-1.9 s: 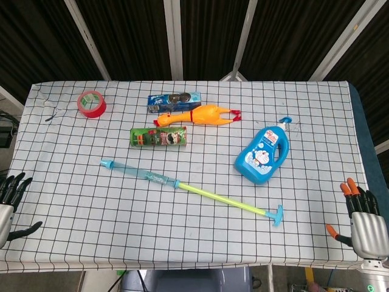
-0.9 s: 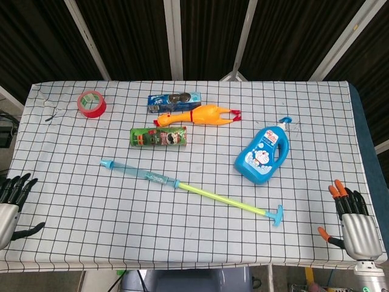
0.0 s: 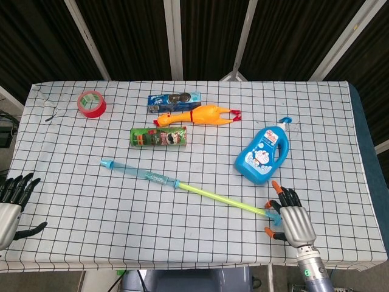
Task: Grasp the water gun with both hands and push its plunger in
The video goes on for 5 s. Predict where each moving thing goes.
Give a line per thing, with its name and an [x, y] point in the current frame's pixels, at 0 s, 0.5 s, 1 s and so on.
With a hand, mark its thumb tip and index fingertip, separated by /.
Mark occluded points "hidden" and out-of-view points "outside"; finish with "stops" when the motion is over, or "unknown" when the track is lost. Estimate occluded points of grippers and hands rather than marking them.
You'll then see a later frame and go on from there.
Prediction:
blue and green water gun: [191, 189] [191, 189] [191, 189] [191, 189] [193, 190] [194, 190] [193, 193] [192, 195] stops
left robot hand: [47, 223]/[40, 179] [47, 223]/[41, 179] [47, 223]/[41, 179] [47, 223]/[41, 179] [48, 223]/[41, 179] [48, 223]/[41, 179] [59, 221]/[57, 178] [80, 213]/[87, 178] [104, 200]/[111, 174] [112, 193]/[118, 171] [111, 189]/[116, 169]
right robot hand: [266, 229]/[266, 206] [257, 228]/[257, 206] [259, 222]/[261, 207] [262, 219]/[264, 208] [265, 219]/[268, 210] [266, 220]/[269, 210] [268, 220]/[269, 210] stops

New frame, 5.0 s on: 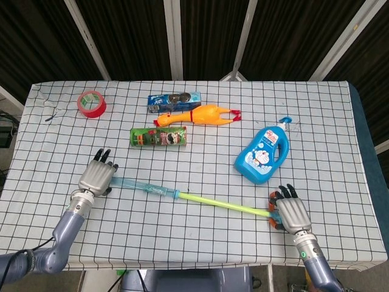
blue and green water gun: [193, 198] [193, 198] [192, 197] [193, 199] [194, 200] [194, 201] [191, 203] [190, 204] [187, 205] [185, 205] [183, 207]
left robot hand: [111, 189]/[116, 169] [115, 192]/[120, 171] [114, 188]/[117, 173] [116, 190]/[120, 174] [122, 192]/[127, 177] [130, 196]/[135, 181] [135, 199]/[140, 184] [138, 201]/[143, 185] [138, 200]/[143, 185] [137, 200]/[142, 184] [135, 203]/[142, 182]
right robot hand: [270, 220]/[271, 210] [270, 220]/[271, 210] [270, 220]/[271, 210] [268, 218]/[269, 209] [265, 216]/[265, 208] [255, 215]/[255, 206] [244, 215]/[244, 206] [236, 216]/[236, 207] [231, 218]/[231, 209] [228, 219]/[228, 209] [230, 217]/[226, 200]

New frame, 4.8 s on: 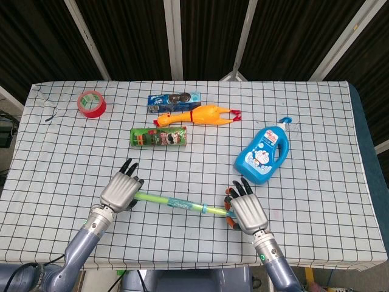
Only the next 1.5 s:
left robot hand: [137, 200]/[142, 184] [133, 208]/[143, 179] [120, 211]/[129, 178] [104, 215]/[111, 176]
right robot hand: [227, 218]/[227, 209] [235, 216]/[225, 186] [256, 216]/[249, 182] [277, 215]/[275, 180]

